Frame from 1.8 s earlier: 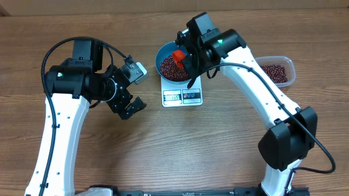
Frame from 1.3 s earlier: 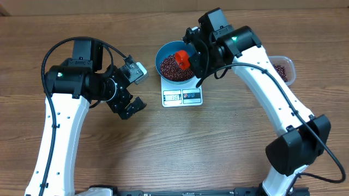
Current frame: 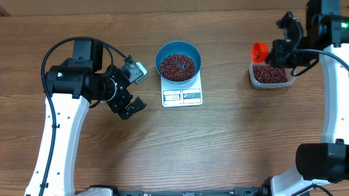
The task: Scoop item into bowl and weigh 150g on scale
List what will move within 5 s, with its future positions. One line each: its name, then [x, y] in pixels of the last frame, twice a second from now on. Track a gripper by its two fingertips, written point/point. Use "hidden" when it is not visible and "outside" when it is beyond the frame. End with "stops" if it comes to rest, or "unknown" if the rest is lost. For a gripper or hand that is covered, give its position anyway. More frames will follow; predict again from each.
red measuring scoop with blue handle: [266, 53] hidden hidden [290, 76] [239, 99] [227, 113] [225, 112] [238, 110] [249, 110] stops
robot's right gripper: [271, 61]/[271, 61] [292, 75]/[292, 75] [286, 76]/[286, 76] [289, 90]/[289, 90] [239, 110]/[239, 110] [232, 122]/[232, 122] [232, 122]/[233, 123] [239, 122]/[239, 122] [247, 121]/[253, 128] [261, 115]/[280, 132] [275, 95]/[296, 110]

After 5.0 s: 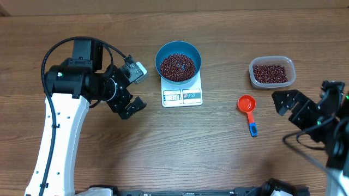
robot's right gripper: [275, 95]/[296, 110] [272, 103]/[294, 117] [258, 107]/[281, 117] [251, 110]/[278, 111] [258, 110]/[285, 109] [254, 106]/[280, 105] [253, 108]/[278, 109] stops

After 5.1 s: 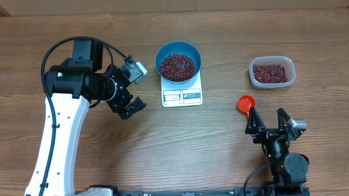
robot's left gripper: [128, 83]/[144, 106] [128, 83]/[144, 106] [122, 83]/[141, 110] [91, 120]/[126, 146] [100, 124]/[135, 142] [107, 111]/[138, 124] [107, 111]/[136, 118] [102, 113]/[131, 117] stops

